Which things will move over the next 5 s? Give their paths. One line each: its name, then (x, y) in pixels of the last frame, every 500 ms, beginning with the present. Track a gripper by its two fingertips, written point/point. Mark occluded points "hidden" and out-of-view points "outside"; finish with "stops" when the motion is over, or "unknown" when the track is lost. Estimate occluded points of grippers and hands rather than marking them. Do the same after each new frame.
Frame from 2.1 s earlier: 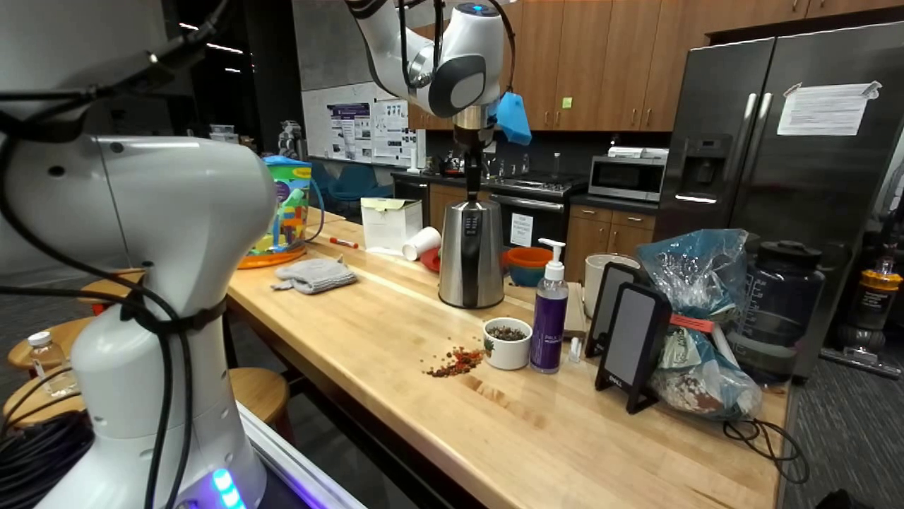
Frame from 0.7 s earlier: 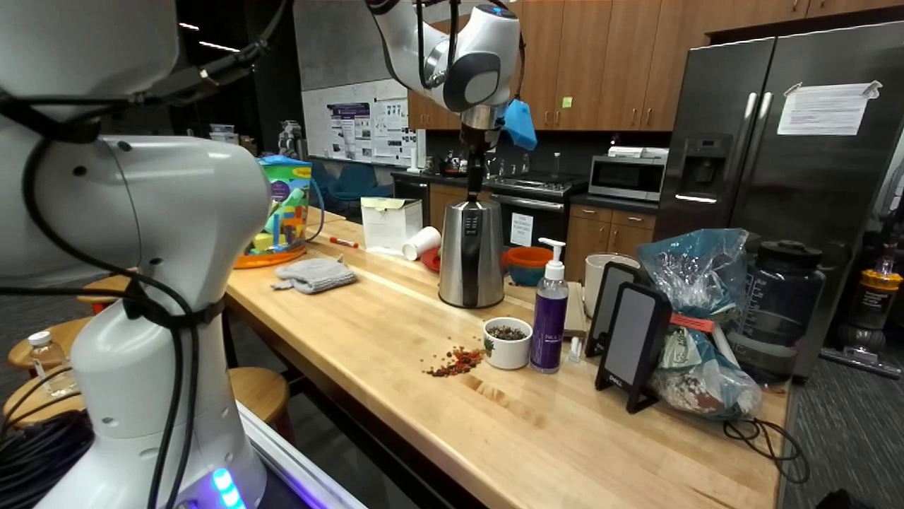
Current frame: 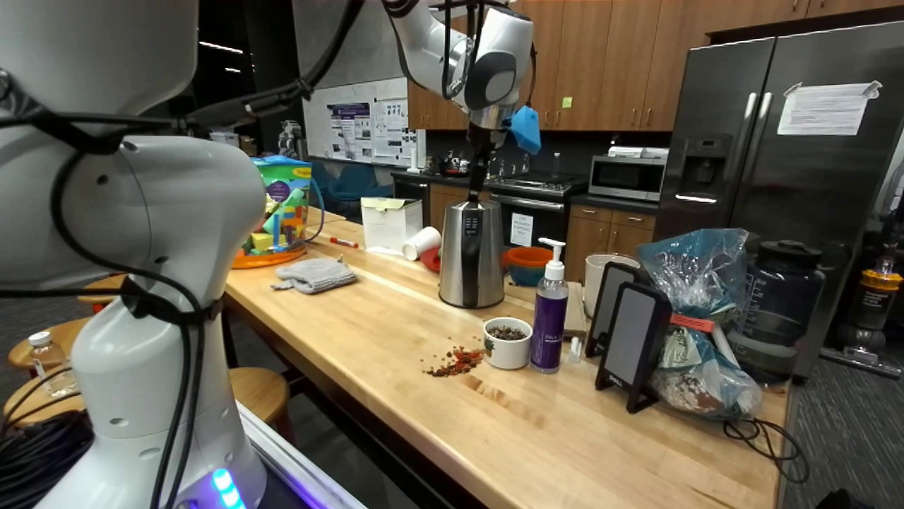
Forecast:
gripper: (475, 180)/(472, 202) (476, 174)/(473, 197) (468, 161)/(466, 184) (459, 150)/(459, 174) (459, 145)/(465, 172) (466, 147)/(480, 177) (463, 148)/(477, 183) (458, 156)/(468, 193) (450, 152)/(458, 189) (448, 132)/(457, 170) (450, 126)/(458, 163)

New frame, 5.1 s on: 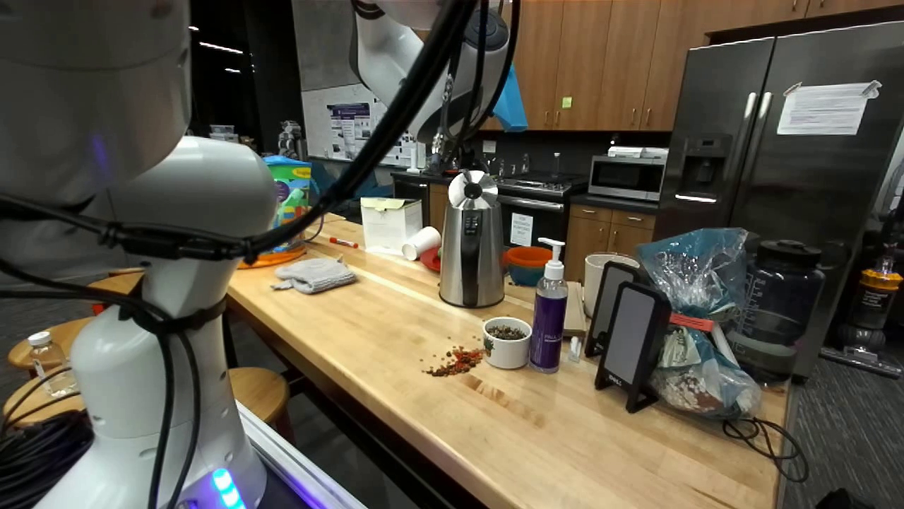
gripper: (452, 126)/(459, 163) (468, 125)/(475, 162) (469, 125)/(476, 162) (469, 131)/(478, 169) (465, 135)/(473, 172) (466, 134)/(473, 171) (472, 141)/(477, 177) (477, 149)/(480, 184) (476, 162)/(479, 195) (473, 165)/(478, 197) (466, 154)/(473, 184)

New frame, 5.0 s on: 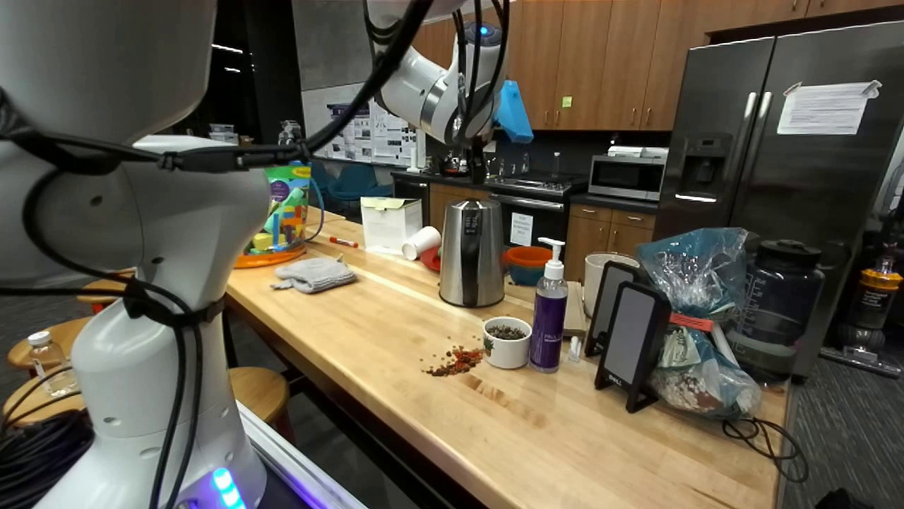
gripper: (466, 154)/(473, 184) (450, 126)/(465, 155) (483, 146)/(506, 164) (469, 166)/(492, 179) (469, 170)/(492, 182) (470, 182)/(499, 188) (437, 208)/(472, 212) (449, 203)/(488, 207) (456, 190)/(495, 195) stops

